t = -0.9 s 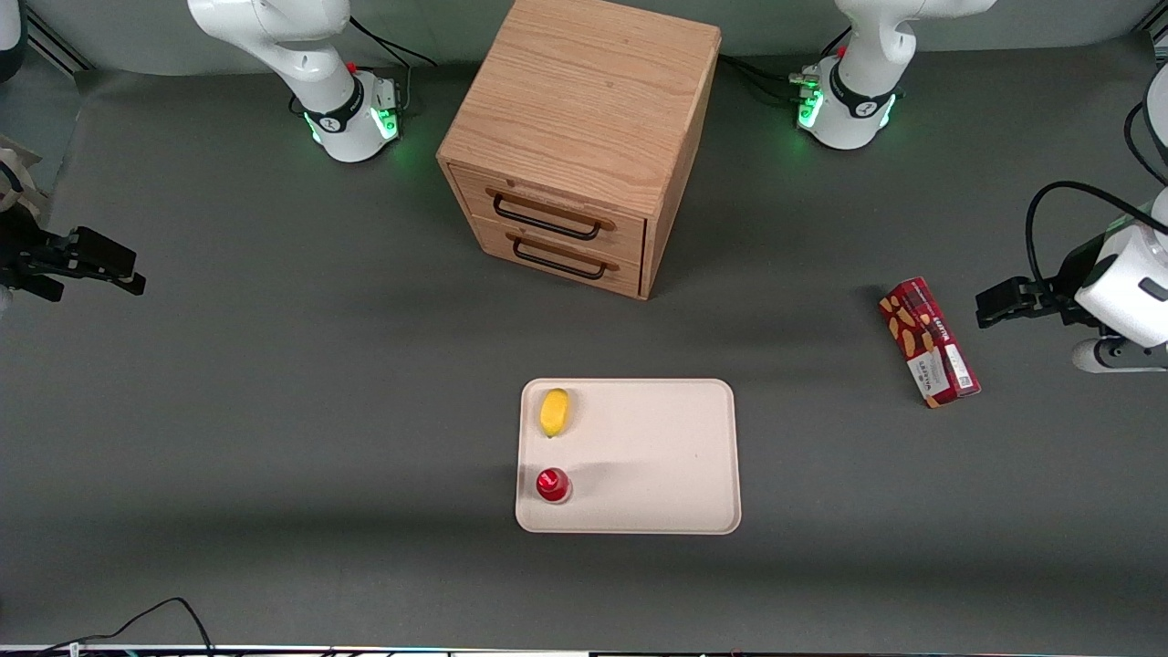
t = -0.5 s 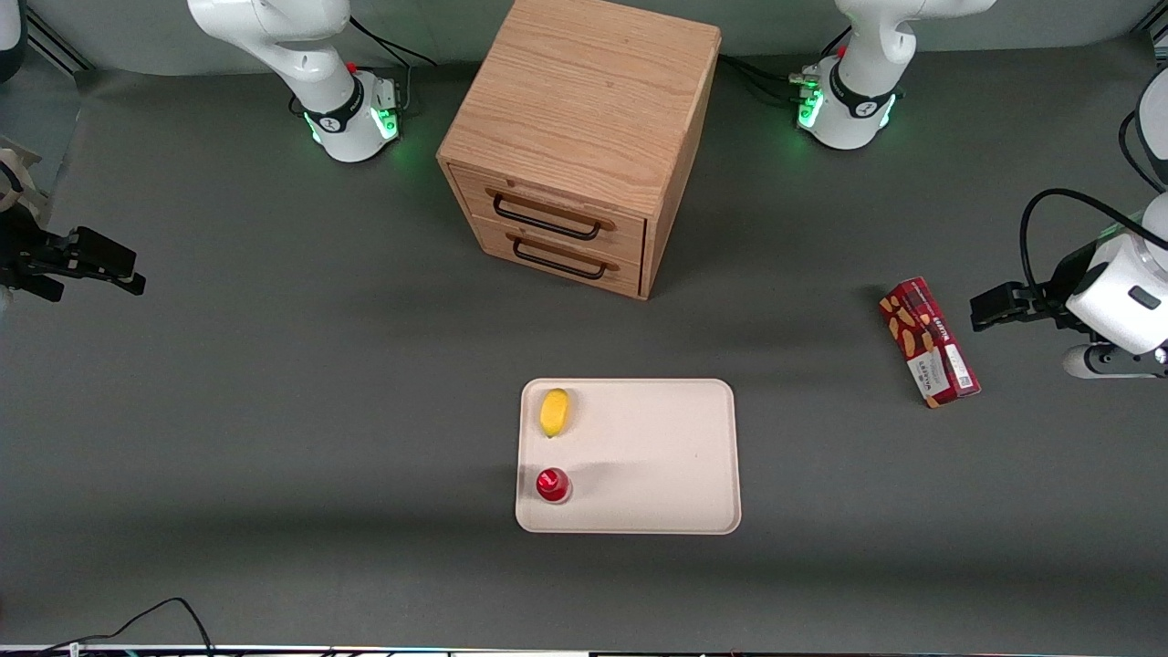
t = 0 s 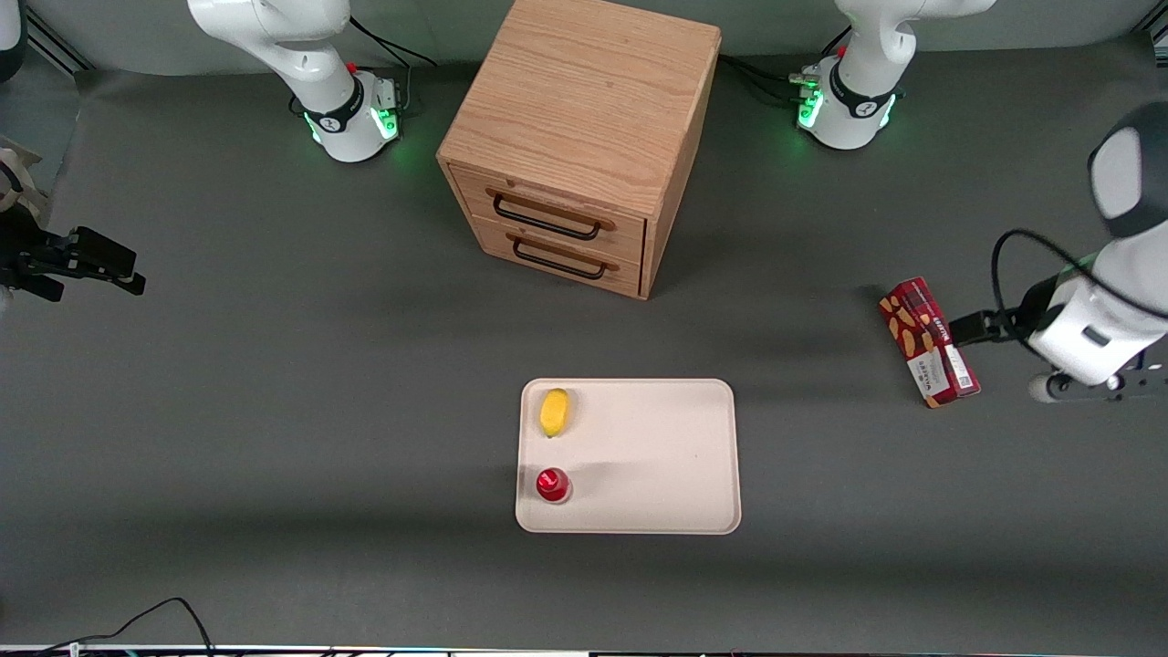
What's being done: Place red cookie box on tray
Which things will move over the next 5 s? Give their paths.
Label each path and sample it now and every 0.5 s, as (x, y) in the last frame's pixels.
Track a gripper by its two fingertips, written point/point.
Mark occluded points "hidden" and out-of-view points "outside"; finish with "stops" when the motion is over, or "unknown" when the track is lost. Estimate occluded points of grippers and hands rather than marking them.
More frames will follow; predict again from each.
red cookie box: (929, 341) (929, 341) (929, 341) (927, 342) (927, 334) (930, 318) (907, 319) (785, 380) (685, 431) (685, 446) (689, 447)
gripper: (956, 340)/(1026, 334) (940, 372)/(996, 362) (919, 364)/(968, 354) (926, 357)/(942, 354) (938, 354)/(947, 352) (1019, 319)/(1032, 317) (894, 340)/(906, 337) (736, 414)/(746, 410) (695, 449)/(704, 446) (690, 461)/(698, 458) (696, 465)/(707, 462)

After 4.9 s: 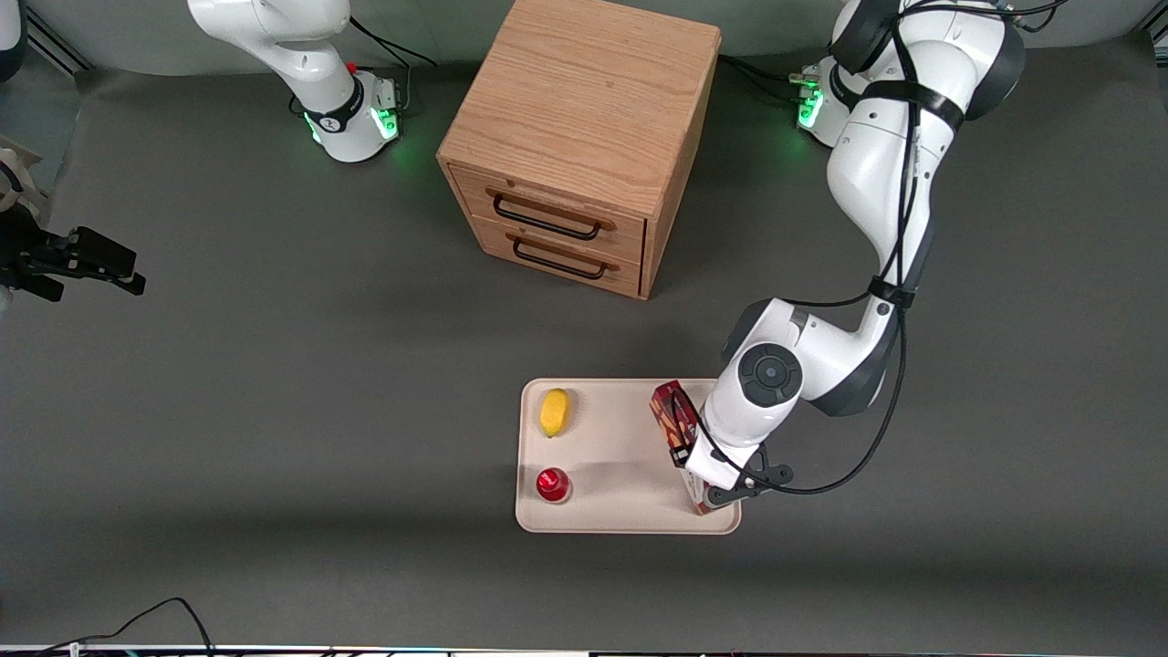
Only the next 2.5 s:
gripper: (695, 464)/(704, 461) (685, 471)/(724, 459) (702, 443)/(756, 424) (798, 387)/(865, 372) (955, 331)/(1034, 326) (1035, 284)/(1116, 284)

